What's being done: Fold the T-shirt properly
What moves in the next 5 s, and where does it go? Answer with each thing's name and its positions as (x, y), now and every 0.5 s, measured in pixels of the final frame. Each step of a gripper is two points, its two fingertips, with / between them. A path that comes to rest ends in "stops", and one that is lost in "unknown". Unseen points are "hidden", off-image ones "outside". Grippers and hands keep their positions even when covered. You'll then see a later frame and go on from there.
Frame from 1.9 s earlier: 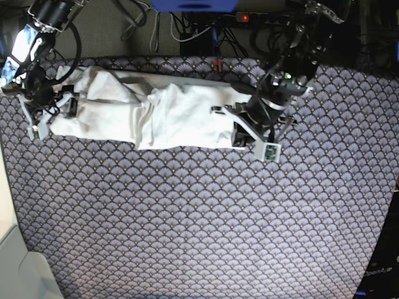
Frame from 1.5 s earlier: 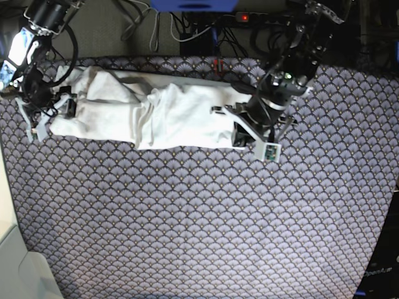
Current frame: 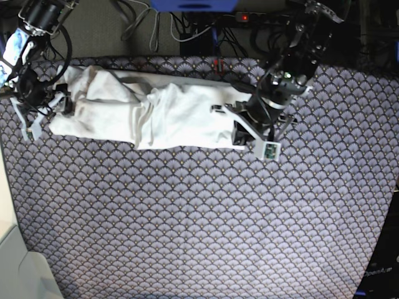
white T-shirt: (151, 112) (151, 112) (151, 112) (151, 112) (151, 112) (151, 112) (152, 112) (152, 112) (155, 113) (166, 114) (177, 117)
robot's left gripper: (234, 143)/(231, 142) (234, 143)/(231, 142) (233, 144)/(231, 143) (234, 142)/(232, 142) (234, 143)/(232, 142) (233, 143)/(231, 142) (234, 143)/(231, 143) (234, 143)/(231, 142) (234, 142)/(232, 142) (262, 145)/(259, 145) (261, 142)/(259, 141)
robot's right gripper: (69, 108)/(48, 109) (72, 109)/(50, 109) (63, 117)/(40, 119) (69, 106)/(48, 107) (78, 108)/(57, 108) (80, 108)/(58, 108) (74, 106)/(71, 106) (77, 108)/(74, 108) (76, 121)/(73, 121) (107, 117)/(104, 117) (126, 126)/(123, 127)

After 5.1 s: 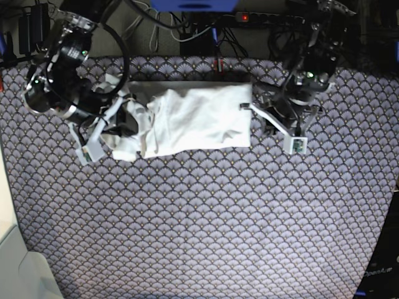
white T-shirt: (179, 117) (183, 122) (187, 126) (192, 127) (203, 127) (211, 128) (212, 127) (211, 124) (212, 123) stops
robot's left gripper: (263, 133)/(261, 133) (268, 140)/(265, 140) (254, 128)/(252, 128) (255, 130)/(252, 130) (251, 131)/(249, 131) (251, 132)/(249, 132) (249, 137)/(246, 136) (267, 144)/(265, 144) (288, 138)/(285, 138) (303, 127)/(300, 127) (316, 117)/(314, 117)
robot's right gripper: (134, 130)/(131, 131) (157, 141)/(154, 142) (156, 153)/(154, 155) (166, 155)/(163, 156) (207, 154)/(205, 157) (239, 140)/(237, 142) (246, 139)/(244, 141) (231, 135)/(229, 137) (242, 132)/(240, 133) (248, 128)/(240, 134) (242, 134)/(234, 146)

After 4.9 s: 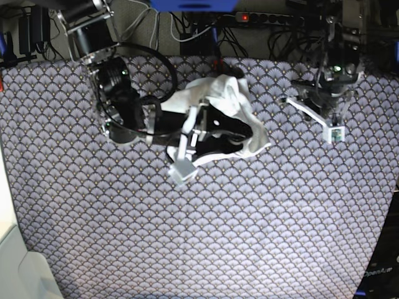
white T-shirt: (214, 121) (214, 121) (214, 121) (223, 118) (224, 119) (219, 120) (218, 120) (218, 120) (218, 120) (214, 121) (203, 129)
robot's left gripper: (307, 118)/(305, 118) (321, 121)/(319, 121) (321, 120)/(319, 121) (316, 119)/(314, 119) (294, 112)/(292, 112) (284, 110)/(282, 110) (294, 107)/(274, 112) (278, 115)/(257, 118) (262, 114)/(242, 119) (242, 115)/(221, 119) (231, 122)/(212, 128)
robot's right gripper: (248, 135)/(239, 146) (206, 129)/(197, 140) (208, 117)/(199, 125) (249, 94)/(242, 104) (230, 105)/(222, 117) (195, 122)/(187, 131) stops

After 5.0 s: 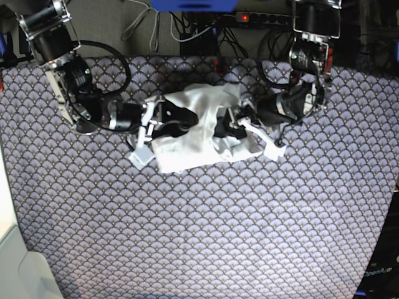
white T-shirt: (203, 129) (203, 129) (196, 137) (187, 154) (162, 161) (154, 162) (145, 162) (143, 162) (143, 166) stops
robot's left gripper: (231, 122)/(212, 128) (225, 123)/(220, 125) (219, 141)/(213, 140) (213, 167)/(207, 164) (184, 182)/(178, 178) (172, 186)/(168, 180) (150, 189)/(147, 183) (151, 189)/(149, 182) (137, 221)/(132, 186) (157, 263)/(137, 229) (163, 221)/(162, 221)
robot's right gripper: (195, 121)/(187, 130) (194, 120)/(185, 128) (188, 117)/(179, 125) (182, 101)/(172, 111) (181, 95)/(172, 104) (179, 94)/(170, 104) (179, 94)/(170, 104) (176, 98)/(166, 107) stops

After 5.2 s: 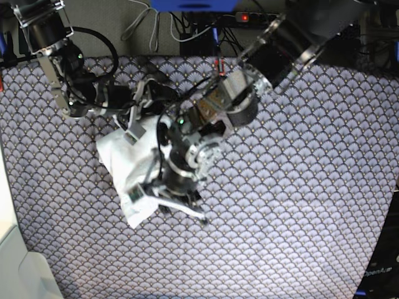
robot's left gripper: (169, 212)/(169, 212) (170, 173)/(170, 172) (166, 172)/(166, 172) (170, 208)/(170, 208) (203, 249)/(203, 249) (279, 146)/(278, 146) (277, 114)/(276, 114) (278, 122)/(278, 122) (270, 146)/(270, 146) (270, 134)/(269, 134) (256, 88)/(256, 87)
robot's right gripper: (176, 98)/(166, 107) (176, 98)/(167, 107) (176, 98)/(166, 107) (176, 98)/(167, 107) (153, 116)/(143, 126) (122, 155)/(110, 165) (129, 161)/(116, 171) (114, 156)/(102, 160) (123, 142)/(110, 148) (114, 147)/(100, 156) (55, 128)/(44, 133)

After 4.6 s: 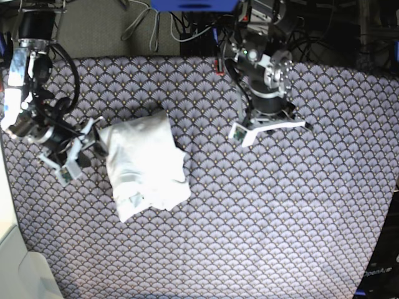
robot's left gripper: (270, 131)/(269, 131) (250, 77)/(250, 77) (242, 45)/(242, 44) (255, 17)/(255, 16) (255, 15)/(255, 15) (263, 7)/(263, 7) (271, 1)/(270, 1) outside outside outside (261, 11)/(261, 11)
robot's right gripper: (108, 151)/(93, 161) (47, 119)/(40, 123) (1, 58)/outside (18, 26)/(17, 26) (27, 22)/(27, 22) (56, 6)/(55, 6) (78, 0)/(77, 0) (80, 5)/(80, 5) (91, 2)/(90, 2) outside outside

